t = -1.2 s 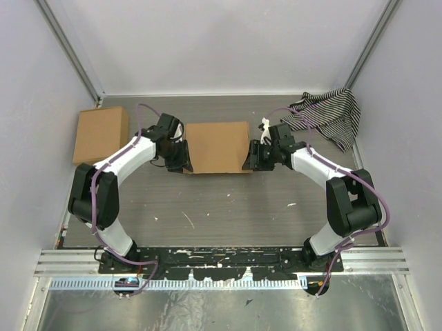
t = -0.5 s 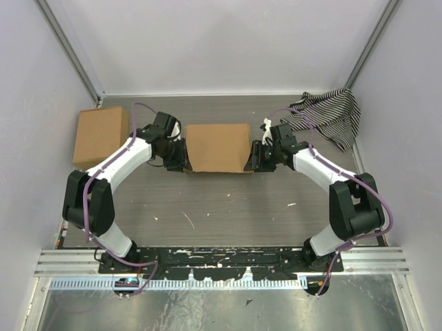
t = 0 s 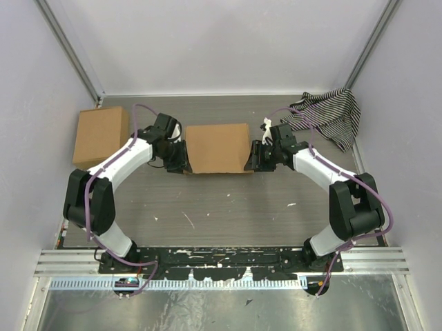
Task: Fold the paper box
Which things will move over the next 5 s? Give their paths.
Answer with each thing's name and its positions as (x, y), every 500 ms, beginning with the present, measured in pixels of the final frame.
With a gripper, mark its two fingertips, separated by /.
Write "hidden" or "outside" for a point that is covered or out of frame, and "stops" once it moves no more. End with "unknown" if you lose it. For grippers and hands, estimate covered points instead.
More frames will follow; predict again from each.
robot's left gripper: (185, 173)/(191, 171) (183, 176)/(190, 175) (181, 179)/(190, 179) (182, 179)/(189, 178) (182, 179)/(189, 178) (183, 178)/(189, 177) (174, 175)/(184, 174) (190, 142)/(201, 140) (202, 143)/(211, 142) (206, 144)/(211, 143) (208, 145)/(214, 144)
robot's right gripper: (244, 169)/(253, 170) (243, 170)/(251, 171) (241, 171)/(250, 172) (241, 172)/(250, 172) (241, 171)/(251, 172) (242, 172)/(251, 173) (242, 176)/(251, 176) (218, 175)/(218, 175) (203, 175)/(203, 175) (205, 165)/(205, 165) (210, 166)/(210, 166)

